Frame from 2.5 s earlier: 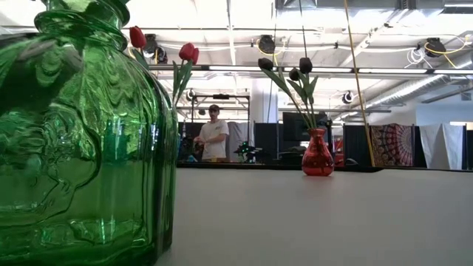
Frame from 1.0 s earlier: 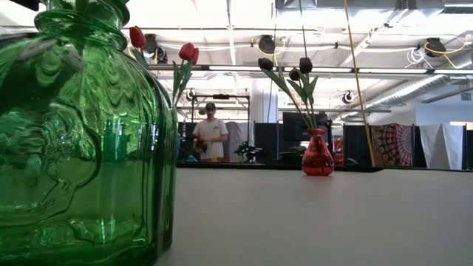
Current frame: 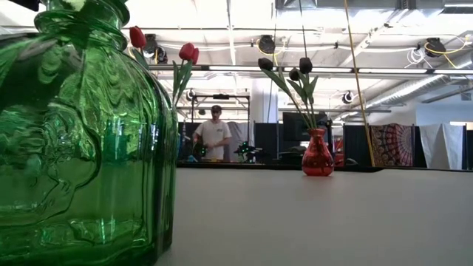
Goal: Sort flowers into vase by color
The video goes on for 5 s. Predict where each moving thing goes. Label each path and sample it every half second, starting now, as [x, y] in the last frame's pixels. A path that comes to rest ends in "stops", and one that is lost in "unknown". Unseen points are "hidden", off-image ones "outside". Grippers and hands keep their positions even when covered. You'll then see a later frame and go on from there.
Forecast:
tulip with green stem: [83, 26] [79, 61] [75, 91] [72, 105] [70, 119] [66, 111] [63, 92] stops

